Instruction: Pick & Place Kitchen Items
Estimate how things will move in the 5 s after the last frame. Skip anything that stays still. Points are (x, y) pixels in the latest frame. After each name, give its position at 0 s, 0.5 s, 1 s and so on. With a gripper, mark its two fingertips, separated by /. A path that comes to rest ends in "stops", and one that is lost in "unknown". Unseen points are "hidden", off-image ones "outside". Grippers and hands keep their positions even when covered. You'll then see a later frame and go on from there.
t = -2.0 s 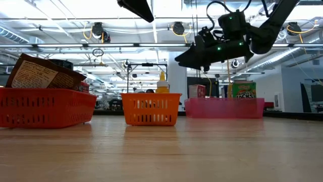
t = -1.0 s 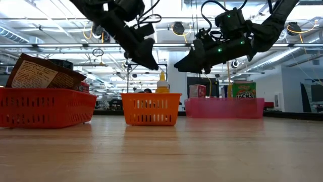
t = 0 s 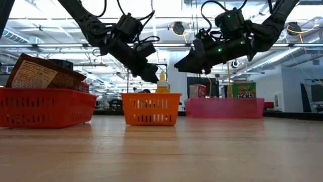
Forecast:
purple snack pouch: hidden hidden (166, 101) (166, 102) (167, 92) (173, 79) (176, 75) (175, 73) (184, 72) (200, 70) (216, 68)
robot's left gripper: (154, 79)/(159, 82) (157, 82)/(162, 87) (163, 86)/(167, 90) (163, 95)/(163, 95) (163, 79)/(163, 79) (170, 66)/(170, 66) (174, 61)/(174, 61) (173, 60)/(173, 60) (159, 52)/(161, 53) (146, 55)/(148, 56) (149, 51)/(151, 52)
robot's right gripper: (176, 70)/(179, 73) (176, 69)/(179, 73) (176, 70)/(179, 73) (176, 72)/(180, 75) (179, 78)/(184, 81) (179, 77)/(184, 79) (178, 73)/(181, 75) (179, 75)/(179, 75) (182, 80)/(182, 80) (195, 65)/(195, 65) (218, 63)/(218, 63)

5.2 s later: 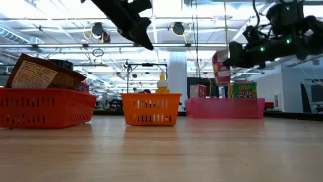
purple snack pouch: (222, 67) (219, 74) (213, 79) hidden hidden hidden hidden hidden hidden hidden hidden
robot's left gripper: (151, 48)/(153, 49) (154, 46)/(156, 46) (154, 45)/(156, 46) (154, 45)/(156, 46) (154, 45)/(157, 45) (153, 37)/(154, 37) (145, 23)/(146, 22) (126, 21)/(127, 20) (96, 39)/(96, 37) (98, 59)/(96, 56) (103, 65)/(103, 62)
robot's right gripper: (224, 65)/(224, 65) (221, 73)/(221, 73) (215, 77)/(215, 77) (213, 77)/(217, 78) (211, 74)/(216, 75) (207, 53)/(208, 56) (219, 42)/(218, 46) (237, 33)/(233, 38) (261, 31)/(256, 35) (270, 47)/(265, 50) (268, 47)/(262, 49)

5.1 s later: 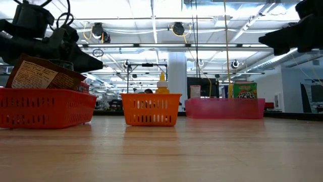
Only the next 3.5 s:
robot's left gripper: (104, 66)/(103, 64) (101, 77)/(101, 74) stops
robot's right gripper: (265, 48)/(260, 49) (250, 62)/(249, 63) (249, 67)/(248, 68) stops

